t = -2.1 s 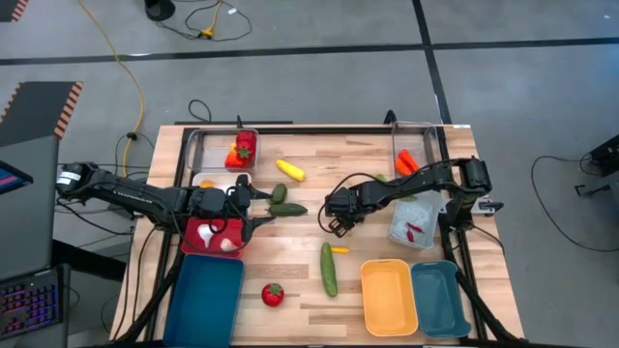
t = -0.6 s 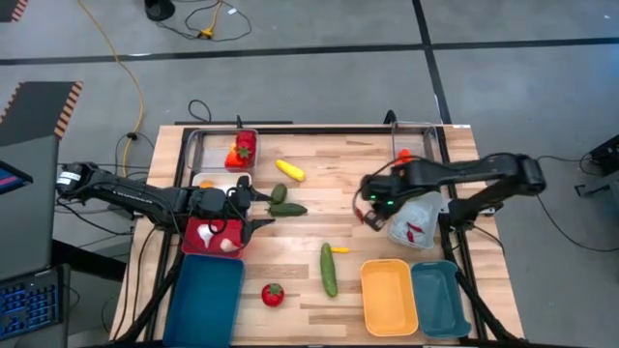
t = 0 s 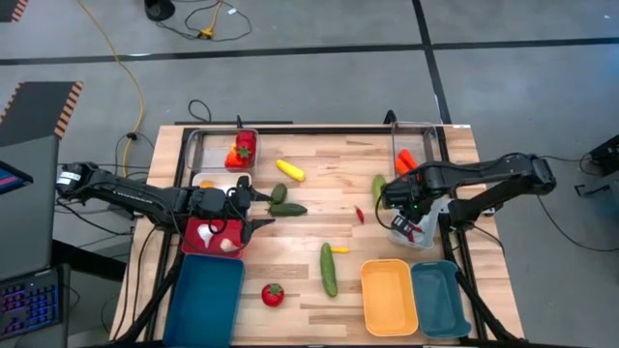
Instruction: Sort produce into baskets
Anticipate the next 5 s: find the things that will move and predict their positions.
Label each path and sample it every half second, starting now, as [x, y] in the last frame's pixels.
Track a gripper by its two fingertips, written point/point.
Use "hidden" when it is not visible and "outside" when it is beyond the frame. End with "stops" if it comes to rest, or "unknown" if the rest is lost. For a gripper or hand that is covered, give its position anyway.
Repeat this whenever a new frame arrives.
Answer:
small red chili pepper: [360, 215] [360, 215] hidden hidden [371, 217] [390, 216] hidden hidden [396, 233] stops
robot's right gripper: [411, 217]/[415, 212] [381, 214]/[388, 205] [357, 214]/[364, 206] [359, 219]/[366, 211] [364, 217]/[365, 215] [386, 215]/[387, 213] [412, 222]/[415, 218] [399, 229]/[405, 218] [352, 236]/[353, 225] [346, 256]/[346, 247] [344, 258]/[344, 251]

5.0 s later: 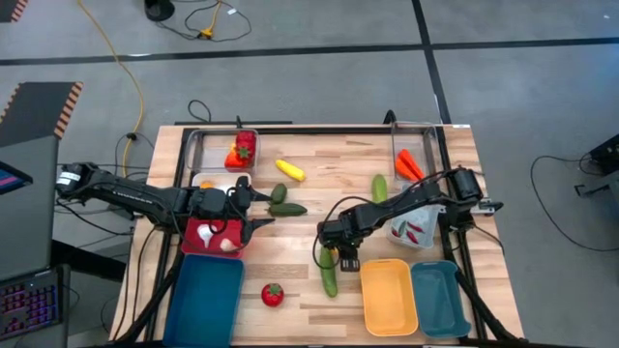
yellow baby corn: [339, 250] [343, 245] hidden hidden hidden [444, 304] stops
yellow squash: [290, 170] [290, 170] [290, 170] [290, 170] [290, 170] [290, 170] [290, 170] [290, 170] [290, 171] hidden [309, 166]
robot's left gripper: [273, 200]/[275, 219] [273, 200]/[275, 219] [273, 200]/[275, 219] [273, 200]/[275, 219] [275, 191]/[279, 211] [286, 163]/[291, 182] [299, 162]/[299, 180] [300, 165]/[298, 182] [300, 170]/[298, 183] [298, 174]/[297, 182] [315, 170]/[315, 177]
robot's right gripper: [344, 258]/[344, 251] [349, 251]/[350, 250] [393, 273]/[393, 271] [444, 298]/[445, 295] [450, 306]/[456, 296] [439, 302]/[444, 290] [420, 287]/[422, 276] [410, 279]/[412, 268] [407, 279]/[410, 268] [401, 271]/[403, 259] [390, 227]/[392, 215]

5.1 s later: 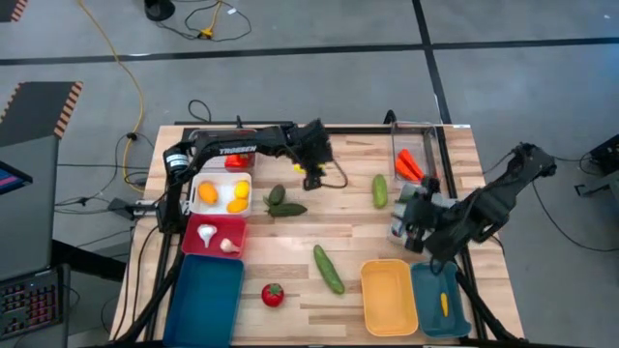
yellow baby corn: [444, 304] [444, 304] [444, 304] [444, 304] [444, 304] [444, 304] [444, 304] [444, 304] [444, 304] [445, 306] [451, 315]
yellow squash: [309, 166] [347, 167] [359, 183] [369, 197] [369, 199] [369, 202] [382, 220] [397, 242] [424, 277] [440, 296] [430, 313]
robot's left gripper: [324, 167]/[325, 174] [363, 169]/[362, 178] [380, 196]/[378, 206] [383, 196]/[381, 206] [387, 199]/[385, 210] [386, 197]/[384, 211] [354, 179]/[351, 198] [307, 196]/[304, 212] [290, 199]/[291, 214] [288, 196]/[289, 211] [305, 208]/[304, 225]
robot's right gripper: [391, 214]/[394, 202] [393, 199]/[398, 189] [383, 203]/[389, 193] [367, 208]/[374, 191] [359, 205]/[366, 188] [359, 207]/[362, 197] [369, 217]/[371, 207] [396, 257]/[392, 248] [436, 293]/[436, 288] [449, 304]/[457, 297] [451, 307]/[458, 299]

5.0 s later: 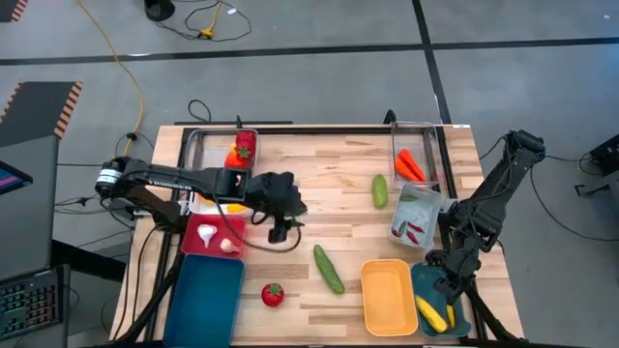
long green cucumber: [328, 270] [328, 270] [328, 270] [328, 270] [328, 270] [328, 270] [328, 272] [334, 270] [357, 272] [384, 277] [386, 292]
robot's left gripper: [305, 208]/[304, 225] [322, 229]/[318, 247] [334, 255]/[326, 270] [335, 250]/[328, 265] [333, 253]/[325, 269] [334, 252]/[323, 272] [329, 256]/[318, 272] [329, 261]/[325, 268] [355, 261]/[349, 272] [383, 267]/[378, 281] [386, 284]/[379, 296]
robot's right gripper: [451, 307]/[458, 299] [449, 309]/[456, 302] [417, 293]/[421, 288] [393, 268]/[395, 260] [383, 252]/[386, 246] [379, 244]/[381, 235] [374, 245]/[377, 236] [371, 246]/[373, 237] [379, 241]/[378, 231] stops

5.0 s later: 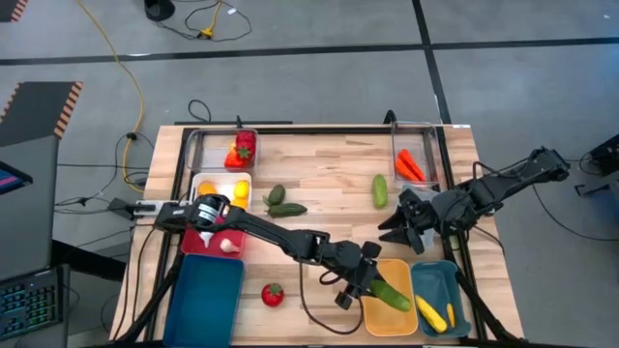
robot's left gripper: [386, 284]/[379, 296] [385, 276]/[378, 293] [374, 249]/[366, 270] [328, 196]/[324, 218] [284, 177]/[286, 199] [258, 180]/[261, 200] [250, 182]/[254, 202] stops
robot's right gripper: [380, 239]/[378, 228] [377, 232]/[377, 222] [372, 220]/[373, 210] [364, 202]/[366, 191] [352, 185]/[358, 175] [343, 174]/[352, 165] [341, 173]/[351, 161] [339, 181]/[350, 168] [342, 181]/[354, 170] [359, 192]/[378, 184] [367, 202]/[385, 193]

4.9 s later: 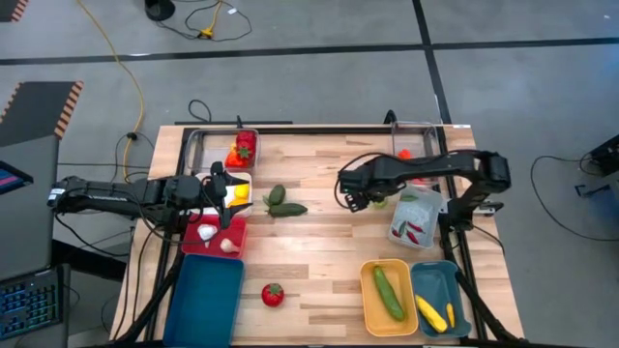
short light green gourd: [379, 191] [379, 192] [378, 192] [378, 192] hidden hidden [379, 286] [379, 299] [376, 304] stops
robot's left gripper: [249, 183]/[253, 203] [249, 184]/[253, 204] [249, 185]/[252, 204] [249, 185]/[252, 205] [249, 185]/[252, 205] [249, 185]/[252, 205] [249, 185]/[252, 204] [249, 185]/[252, 204] [250, 184]/[253, 203] [258, 205]/[252, 224] [269, 234]/[262, 256]
robot's right gripper: [364, 201]/[382, 193] [372, 204]/[390, 194] [375, 204]/[391, 195] [376, 203]/[387, 196] [360, 206]/[370, 196] [350, 248]/[356, 234] [382, 301]/[390, 286] [395, 323]/[400, 307] [393, 326]/[400, 306] stops

